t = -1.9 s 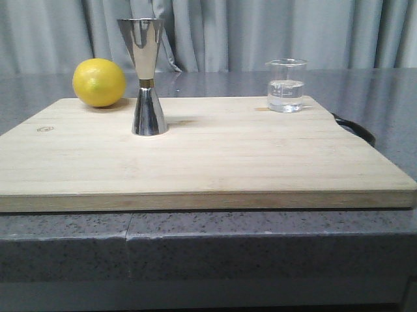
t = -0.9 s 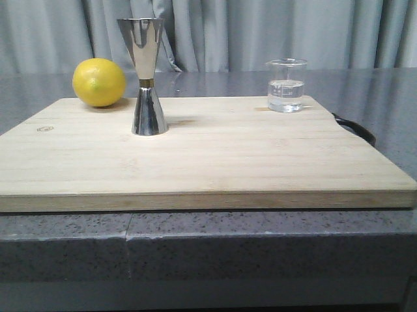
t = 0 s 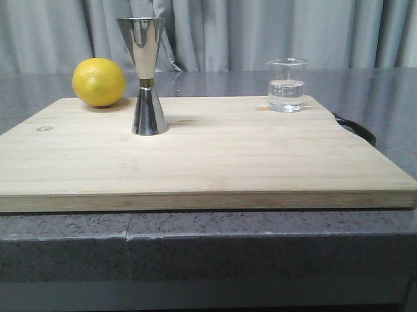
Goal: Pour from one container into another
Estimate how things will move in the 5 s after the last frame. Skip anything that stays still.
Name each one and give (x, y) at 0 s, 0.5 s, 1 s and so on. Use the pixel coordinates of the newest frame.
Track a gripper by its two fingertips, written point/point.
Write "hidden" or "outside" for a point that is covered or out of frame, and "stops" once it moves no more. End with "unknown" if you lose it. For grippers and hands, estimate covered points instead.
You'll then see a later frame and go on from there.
left gripper: outside outside outside outside outside outside (72, 37)/(49, 43) (140, 65)/(121, 62) (178, 73)/(159, 69) (182, 73)/(169, 70) (180, 73)/(171, 70)

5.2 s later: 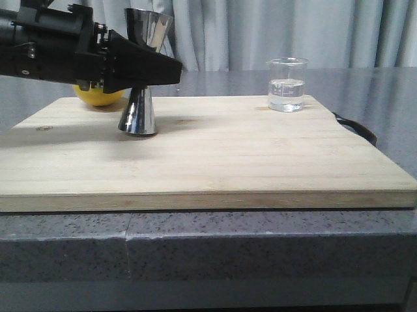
right gripper: outside outside (395, 9)/(416, 10) (331, 38)/(413, 45) (305, 52)/(366, 59) (278, 65)/(320, 73) (258, 82)/(287, 88) (257, 91)/(284, 96) (267, 87)/(294, 91) outside outside

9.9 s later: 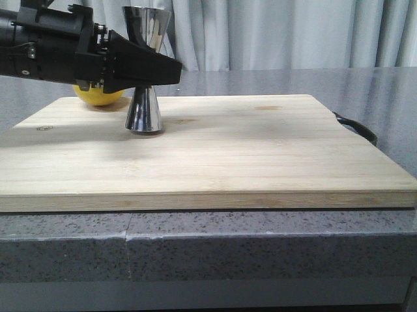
small clear glass beaker: hidden hidden hidden hidden hidden (309, 36) (302, 70) (295, 77) (291, 83) stops
right gripper: outside outside (182, 0)/(197, 0) outside outside (273, 16)/(287, 39) (261, 68)/(290, 83) (254, 78)/(282, 92) (250, 86)/(275, 99) (258, 80)/(271, 96) (302, 44)/(305, 65)

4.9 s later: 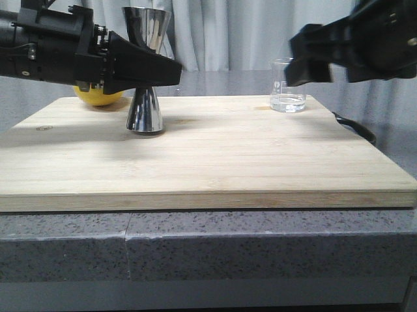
steel double-cone jigger: (146, 70) (146, 70) (146, 70) (147, 69) (154, 73) (156, 73) (156, 73) (156, 73) (152, 76) stops
left gripper: (180, 74)/(172, 72) (180, 74)/(172, 72) (180, 74)/(172, 72) (180, 74)/(173, 71) (187, 78)/(179, 73) (189, 79)/(182, 73) (189, 79)/(182, 73) (189, 79)/(182, 73) (189, 86)/(176, 75) (159, 86)/(145, 69) outside
right gripper: (292, 47)/(287, 75) (345, 31)/(378, 26) (360, 14)/(391, 10) (360, 14)/(391, 10) (360, 14)/(391, 10) (360, 14)/(391, 10) (360, 14)/(391, 11) (360, 14)/(391, 11) (360, 14)/(391, 11) (360, 14)/(391, 10) outside

